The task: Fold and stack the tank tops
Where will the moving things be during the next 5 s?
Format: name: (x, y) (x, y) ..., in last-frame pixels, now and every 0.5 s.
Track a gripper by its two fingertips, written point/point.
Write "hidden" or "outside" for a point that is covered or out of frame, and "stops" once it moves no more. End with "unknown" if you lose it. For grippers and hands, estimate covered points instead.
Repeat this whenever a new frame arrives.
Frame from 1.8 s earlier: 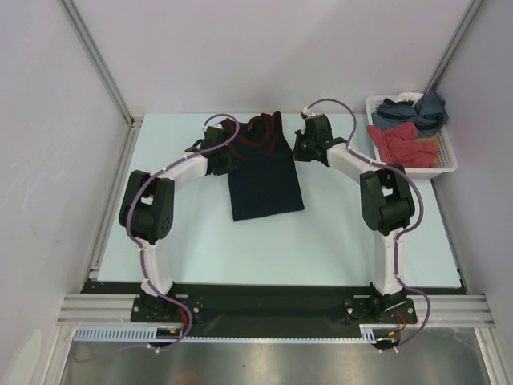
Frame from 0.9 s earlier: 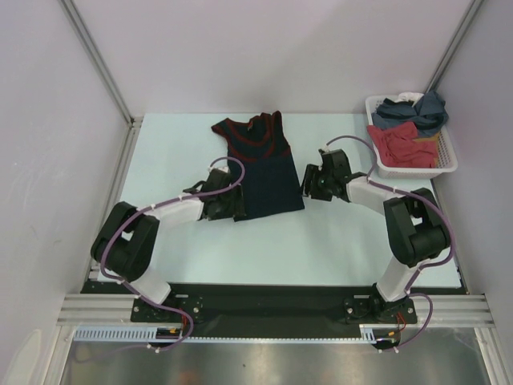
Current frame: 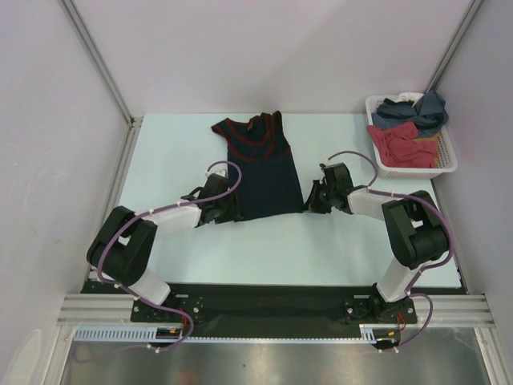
navy tank top with red trim: (261, 168) (261, 168) (265, 186) (269, 204) (271, 203) (272, 192) (274, 187) (274, 183) (273, 179) (273, 175) (273, 172)
robot's left gripper: (232, 218)/(243, 215) (234, 220)/(243, 217) (238, 227)/(238, 227) (235, 266)/(235, 266) (238, 252)/(238, 252) (241, 209)/(241, 209) (242, 177)/(242, 177) (243, 163)/(243, 163) (244, 157)/(244, 157) (245, 152)/(245, 152) (232, 150)/(251, 141)
robot's right gripper: (303, 209)/(303, 209) (303, 209)/(303, 209) (304, 220)/(304, 220) (305, 267)/(305, 267) (308, 246)/(308, 246) (316, 205)/(316, 205) (315, 171)/(315, 171) (311, 154)/(311, 154) (310, 146)/(310, 146) (307, 144)/(307, 144) (301, 132)/(312, 138)

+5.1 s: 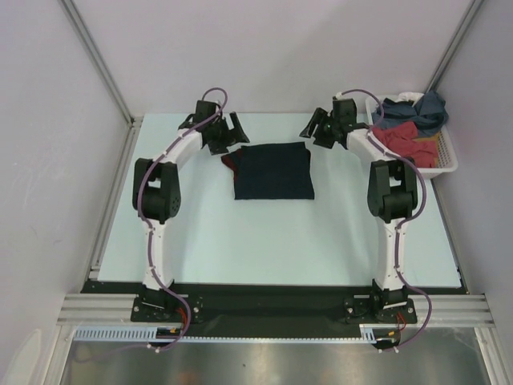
navy tank top with red trim: (273, 172) (273, 172) (273, 172) (273, 172) (273, 173) (274, 175) (275, 177) (275, 178) (275, 179) (276, 181) (288, 193)
robot's left gripper: (229, 151)/(248, 142) (221, 155)/(242, 148) (230, 169)/(251, 163) (232, 165)/(251, 160) (251, 162)/(251, 162) (248, 166)/(248, 166) (243, 172)/(251, 164) (226, 180)/(244, 171) (237, 200)/(251, 196) (242, 202)/(242, 202) (257, 221)/(257, 221)
robot's right gripper: (301, 135)/(313, 142) (301, 150)/(316, 154) (299, 159)/(312, 161) (299, 162)/(307, 163) (297, 162)/(298, 162) (297, 161)/(297, 161) (300, 164)/(306, 169) (304, 174)/(314, 180) (306, 191)/(315, 195) (315, 200)/(315, 200) (334, 211)/(334, 211)

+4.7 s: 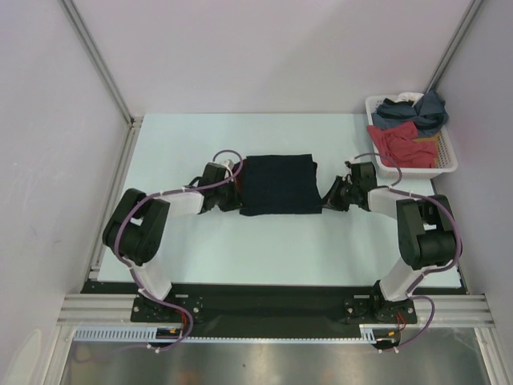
navy tank top with red trim: (279, 184) (295, 200) (308, 212) (308, 212) (316, 213) (334, 215) (336, 215) (336, 215) (349, 219) (370, 223) (387, 225)
robot's left gripper: (246, 207)/(246, 207) (269, 237)/(271, 236) (255, 246)/(275, 245) (238, 242)/(259, 240) (234, 240)/(256, 239) (235, 239)/(257, 240) (227, 237)/(249, 237) stops
robot's right gripper: (320, 204)/(320, 204) (348, 220)/(348, 220) (362, 212)/(375, 223) (335, 205)/(352, 211) (353, 215)/(353, 215) (383, 215)/(396, 226) (299, 194)/(323, 195) (285, 207)/(305, 205) (319, 216)/(334, 217) (348, 222)/(362, 224) (365, 220)/(379, 220)

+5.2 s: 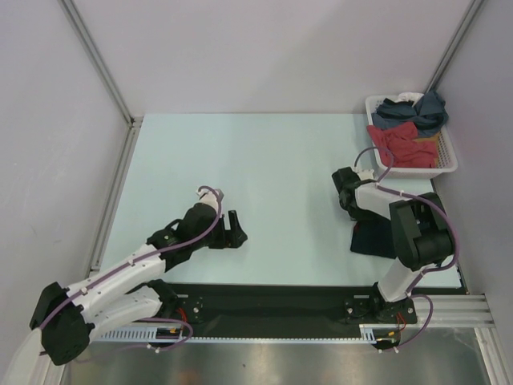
blue-gray printed tank top: (412, 115) (412, 115) (412, 115) (412, 115) (409, 115) (401, 89) (296, 72) (324, 154) (299, 163) stops
robot's left gripper: (224, 236)/(245, 236) (224, 234)/(246, 234) (226, 227)/(248, 227) (229, 222)/(251, 222) (236, 225)/(258, 226) (233, 219)/(255, 220) (218, 212)/(241, 213) (191, 212)/(215, 208) (196, 216)/(220, 215) (201, 214)/(225, 215) (205, 215)/(229, 216)
robot's right gripper: (368, 218)/(382, 217) (339, 210)/(363, 208) (400, 123)/(418, 140) (423, 105)/(433, 127) (418, 125)/(418, 125) (394, 65)/(394, 65) outside (281, 97)/(306, 96) (313, 155)/(322, 155) (300, 194)/(314, 193) (287, 204)/(287, 204)

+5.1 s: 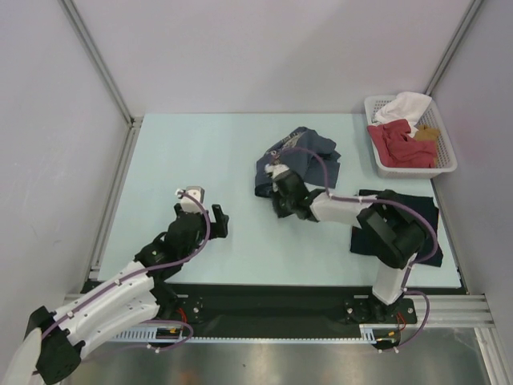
blue-gray printed tank top: (296, 164) (293, 174) (269, 173) (255, 185) (255, 183) (255, 182) (255, 182) (255, 182) (256, 181) (252, 178) (243, 179)
robot's left gripper: (203, 215)/(227, 216) (200, 213)/(225, 214) (200, 212)/(225, 214) (203, 227)/(226, 225) (230, 226)/(254, 226) (248, 221)/(248, 221) (212, 189)/(228, 184) (239, 219)/(256, 217) (247, 210)/(247, 210) (208, 180)/(208, 180) (166, 172)/(166, 172)
robot's right gripper: (276, 210)/(276, 210) (257, 202)/(257, 202) (215, 172)/(215, 172) (237, 161)/(247, 158) (299, 193)/(307, 193) (309, 188)/(316, 189) (303, 188)/(314, 189) (302, 190)/(313, 191) (303, 190)/(314, 190) (303, 194)/(320, 196) (308, 194)/(325, 197)

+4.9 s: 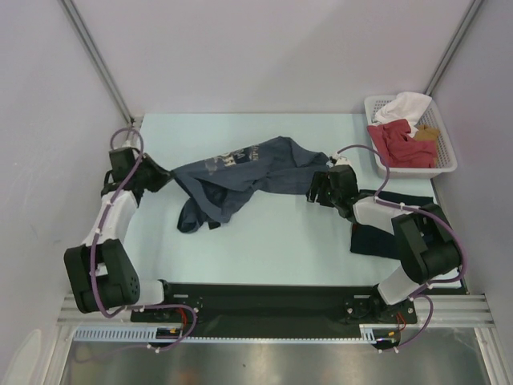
blue-gray printed tank top: (244, 178) (241, 183) (240, 183) (240, 183) (237, 185) (239, 193) (237, 199) (241, 198) stops
robot's left gripper: (175, 175)/(175, 175) (164, 164)/(180, 148) (231, 175)/(250, 170) (234, 184)/(237, 183) (225, 168)/(225, 168) (233, 189)/(233, 189) (222, 229)/(222, 229) (270, 187)/(271, 187) (246, 178)/(269, 181) (220, 204)/(242, 205) (226, 217)/(244, 219)
robot's right gripper: (308, 194)/(325, 197) (308, 192)/(323, 195) (309, 192)/(321, 195) (309, 191)/(321, 194) (309, 191)/(320, 194) (301, 190)/(312, 191) (285, 193)/(295, 192) (294, 191)/(304, 190) (284, 196)/(293, 194) (265, 215)/(279, 210) (260, 209)/(260, 209)

